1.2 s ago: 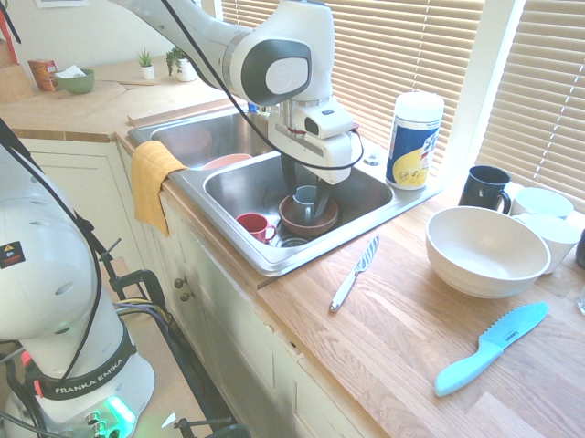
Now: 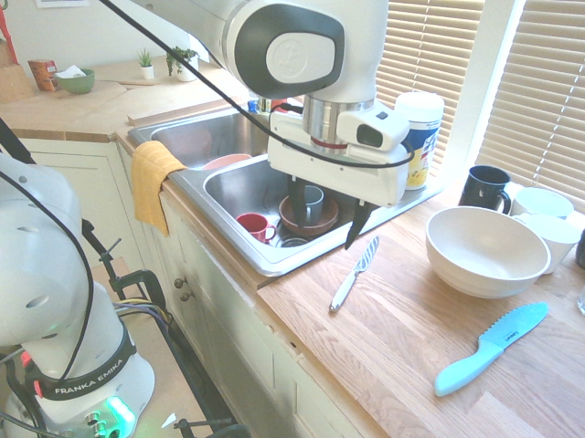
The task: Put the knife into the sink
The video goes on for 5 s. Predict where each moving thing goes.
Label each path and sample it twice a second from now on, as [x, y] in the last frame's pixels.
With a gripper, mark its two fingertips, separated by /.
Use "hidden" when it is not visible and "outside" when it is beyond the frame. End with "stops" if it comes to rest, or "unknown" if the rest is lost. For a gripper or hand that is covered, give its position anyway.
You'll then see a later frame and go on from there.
white striped table knife: [356, 273] [356, 273] [356, 273] [356, 273] [355, 271] [355, 268] [367, 240] [362, 175] [341, 153] [320, 176] [302, 200]
gripper: [349, 249]/[306, 231] [357, 286]/[315, 266] [354, 303]/[313, 281] [352, 306]/[314, 286] [344, 303]/[320, 290] [337, 297]/[328, 292] [345, 273]/[342, 272] [346, 191]/[344, 190] [306, 160]/[304, 159] [287, 192]/[286, 191] [276, 215]/[275, 214]

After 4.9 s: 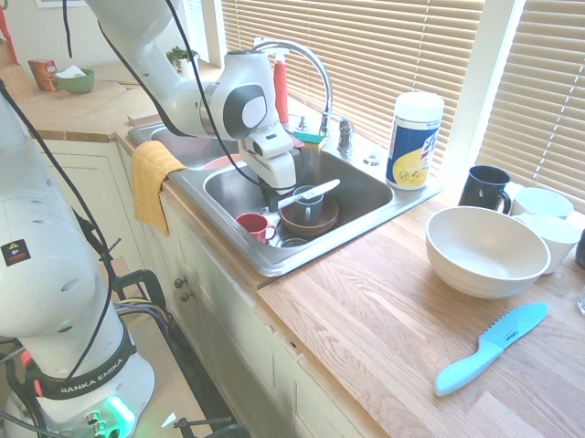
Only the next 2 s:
white striped table knife: [302, 196] [308, 221] [314, 236] [311, 240] [306, 246]
gripper: [276, 211]/[275, 210] [284, 236]/[283, 235] [290, 249]/[289, 248] [288, 248]/[287, 247] [290, 249]/[285, 242]

